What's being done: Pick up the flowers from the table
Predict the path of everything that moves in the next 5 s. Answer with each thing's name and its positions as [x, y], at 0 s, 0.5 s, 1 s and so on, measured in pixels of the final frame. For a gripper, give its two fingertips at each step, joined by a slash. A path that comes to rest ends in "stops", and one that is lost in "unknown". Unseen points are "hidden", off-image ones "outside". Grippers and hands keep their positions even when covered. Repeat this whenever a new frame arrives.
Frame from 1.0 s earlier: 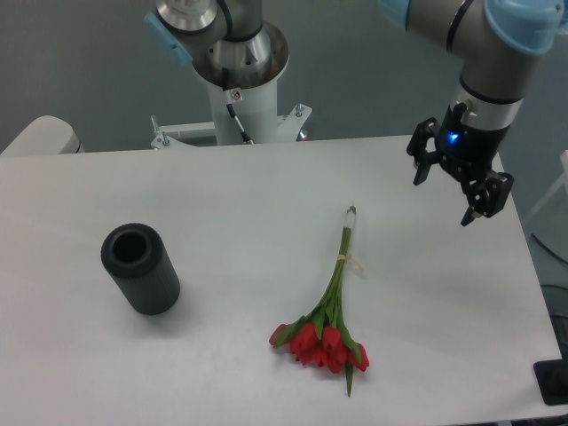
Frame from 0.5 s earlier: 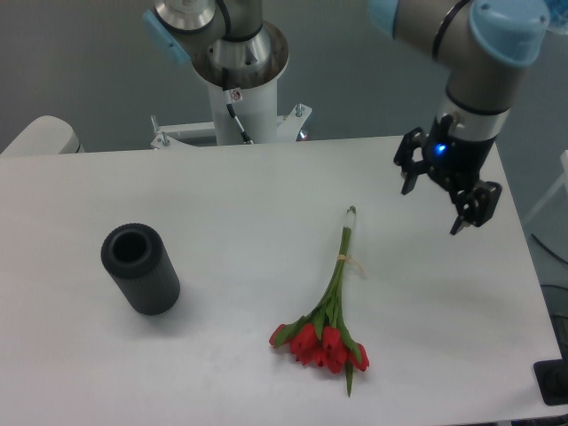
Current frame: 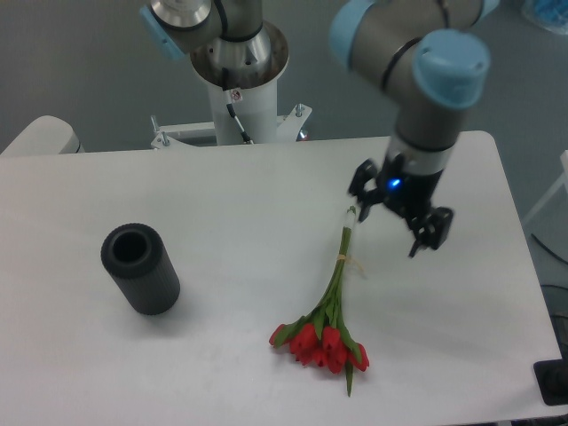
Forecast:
gripper: [412, 250]/[365, 217] [359, 277]/[310, 259] [361, 289]/[314, 274] [353, 296]/[308, 280] [351, 300]/[306, 286] [344, 309]/[300, 294] [350, 306]/[305, 291] [341, 310]/[297, 294] [336, 312]/[307, 302] [334, 313]/[314, 306] [340, 314]/[322, 307]

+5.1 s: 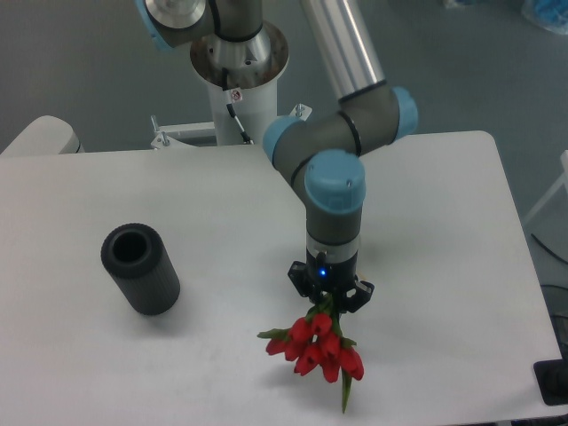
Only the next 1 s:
bouquet of red tulips: [322, 318] [305, 304] [306, 283]
gripper: [342, 313]/[323, 307] [310, 312]/[287, 303] [315, 295]/[291, 285]

